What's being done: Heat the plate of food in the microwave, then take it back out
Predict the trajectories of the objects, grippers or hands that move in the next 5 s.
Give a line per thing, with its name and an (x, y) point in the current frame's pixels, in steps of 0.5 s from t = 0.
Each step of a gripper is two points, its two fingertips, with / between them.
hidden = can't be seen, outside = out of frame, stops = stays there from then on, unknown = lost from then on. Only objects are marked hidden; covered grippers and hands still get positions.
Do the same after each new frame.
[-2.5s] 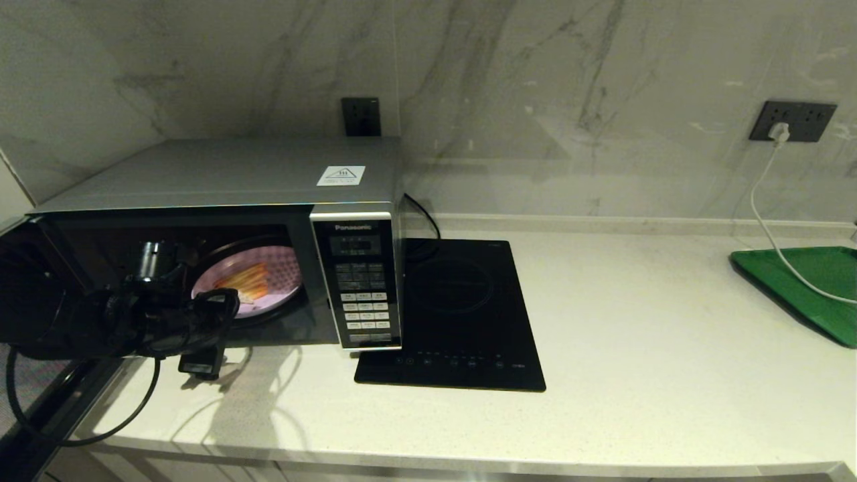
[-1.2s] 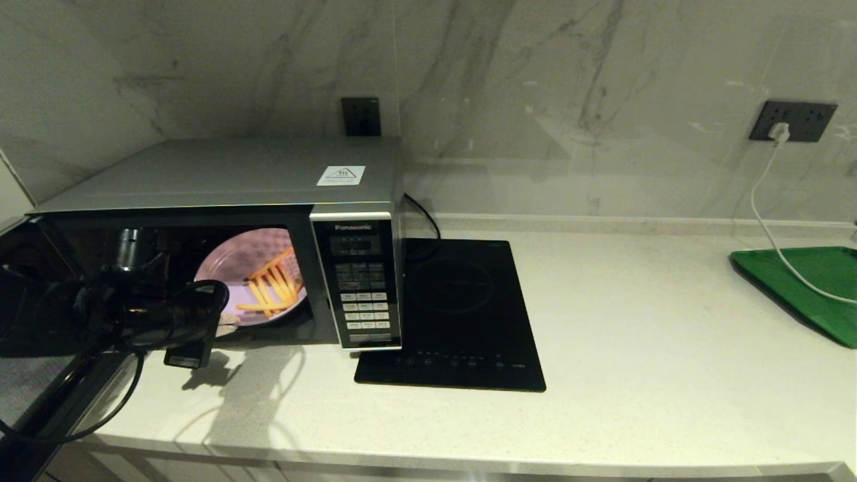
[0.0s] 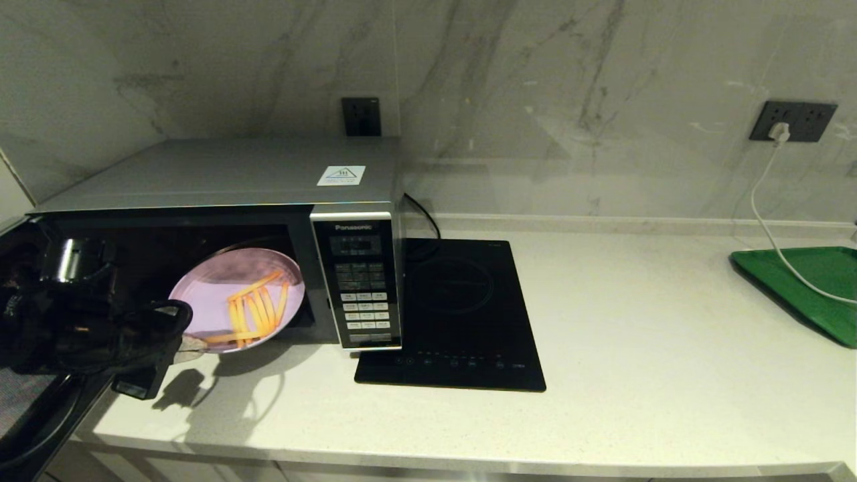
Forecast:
purple plate of fries: (237, 300) (231, 326) (272, 426) (342, 418) (414, 413) (461, 404) (469, 393) (472, 389) (481, 390) stops
robot's left gripper: (204, 343)/(205, 341) (189, 377)/(190, 375) outside (260, 478)/(263, 476) (351, 430)/(353, 428) (402, 434)/(403, 433) (408, 415)/(410, 414) (415, 404)/(416, 402) (430, 406)/(432, 405) (424, 410)/(441, 400) (396, 411)/(440, 380)

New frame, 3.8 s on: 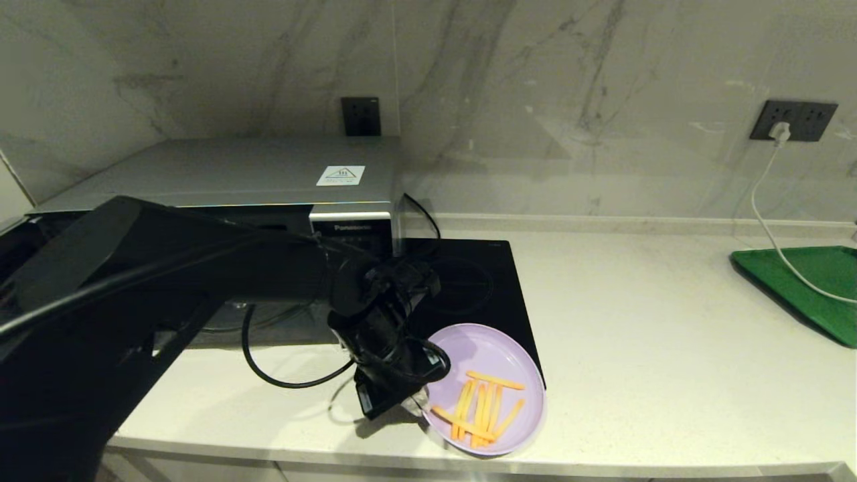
microwave door with dark window: (20, 351) (20, 351) (20, 351) (20, 351) (20, 351) (20, 351) (20, 351) (20, 351) (20, 351) (28, 361) (41, 374)
robot's left gripper: (426, 407)/(427, 405) (432, 406)/(434, 405) (410, 412)/(446, 389) (362, 425)/(419, 384) outside/(324, 444) (93, 472)/(95, 470) outside outside outside outside outside

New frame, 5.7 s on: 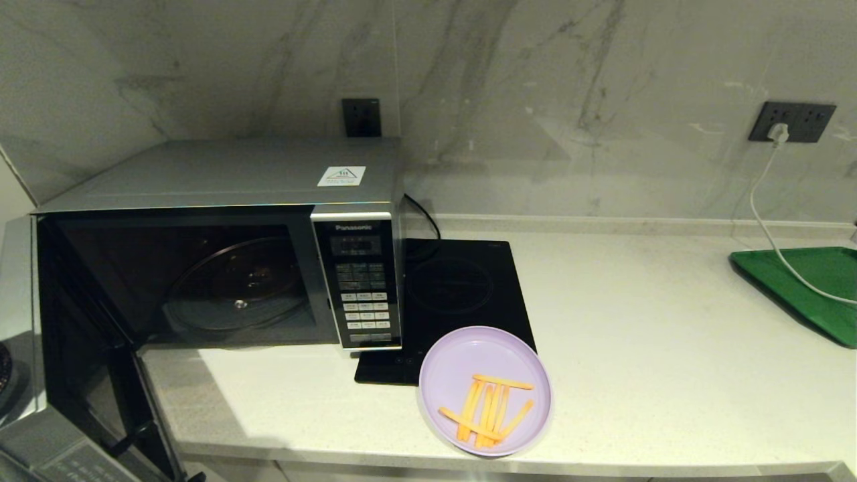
microwave door with dark window: (82, 379) (125, 360) (166, 329) (177, 308) (180, 294) stops
robot's left gripper: outside (82, 349)/(84, 347) (159, 297)/(161, 295) (234, 268)/(236, 267) (289, 269)/(291, 267) (315, 261)/(316, 259) (307, 283)/(308, 282) (283, 352)/(285, 351) (14, 289)/(17, 289) outside outside

